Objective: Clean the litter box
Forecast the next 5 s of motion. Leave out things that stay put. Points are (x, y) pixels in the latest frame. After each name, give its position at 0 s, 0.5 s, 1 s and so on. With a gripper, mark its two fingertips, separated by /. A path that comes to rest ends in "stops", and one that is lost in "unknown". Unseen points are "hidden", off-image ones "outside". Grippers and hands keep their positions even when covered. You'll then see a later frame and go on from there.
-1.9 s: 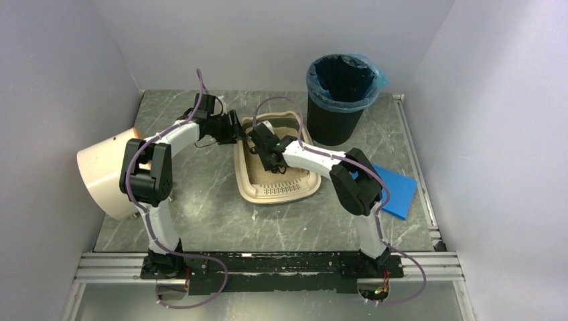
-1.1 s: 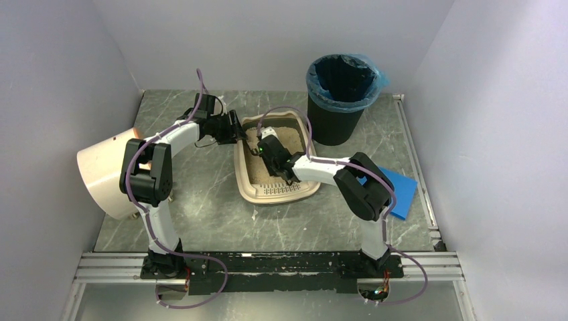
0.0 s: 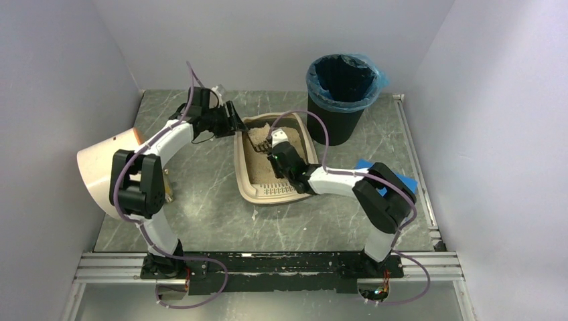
black slotted litter scoop: (264, 147) (274, 145) (274, 149) (276, 151) (278, 150) (278, 153) (280, 158) (281, 149) stops
robot's left gripper: (236, 133)/(248, 129) (232, 128)/(243, 125) (229, 139)/(241, 136) (227, 141)/(239, 139) stops
robot's right gripper: (275, 164)/(279, 162) (284, 164)/(288, 162) (289, 169)/(293, 167) (292, 172)/(297, 170) (295, 171)/(299, 168) (288, 171)/(292, 169) (289, 180)/(293, 178) (298, 170)/(302, 167) (301, 169)/(305, 166) (290, 171)/(295, 169) (296, 167)/(300, 164)

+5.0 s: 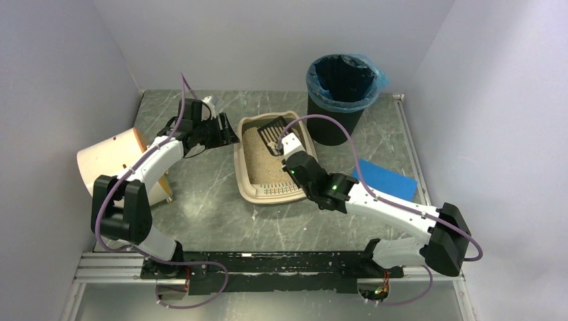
black slotted litter scoop: (280, 145) (274, 150) (282, 140) (277, 130) (282, 109) (302, 82) (327, 70) (341, 69) (339, 70) (328, 76) (317, 82)
small pale litter clump: (272, 145) (265, 149) (273, 139) (266, 129) (270, 107) (293, 80) hidden hidden hidden hidden hidden
robot's right gripper: (296, 167)/(300, 164) (288, 171)/(292, 169) (297, 163)/(301, 160) (289, 155)/(294, 153) (291, 138)/(296, 136) (306, 106)/(311, 106) (324, 94)/(327, 96) (338, 90)/(337, 94) (345, 91)/(342, 94) (346, 90)/(343, 93) (325, 94)/(326, 97)

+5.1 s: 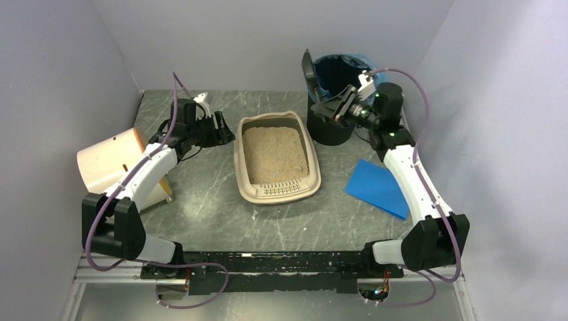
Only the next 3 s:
black slotted litter scoop: (314, 84) (284, 127) (277, 150) (280, 160) (281, 163) stops
robot's left gripper: (221, 139)/(235, 137) (214, 136)/(236, 134) (210, 133)/(232, 131) (209, 133)/(232, 131) (210, 133)/(233, 131) (220, 131)/(240, 132) (230, 127)/(246, 133)
robot's right gripper: (312, 108)/(314, 110) (292, 153)/(296, 153) (284, 172)/(289, 171) (286, 178)/(291, 177) (285, 175)/(293, 173) (280, 161)/(306, 157) (297, 143)/(324, 144)

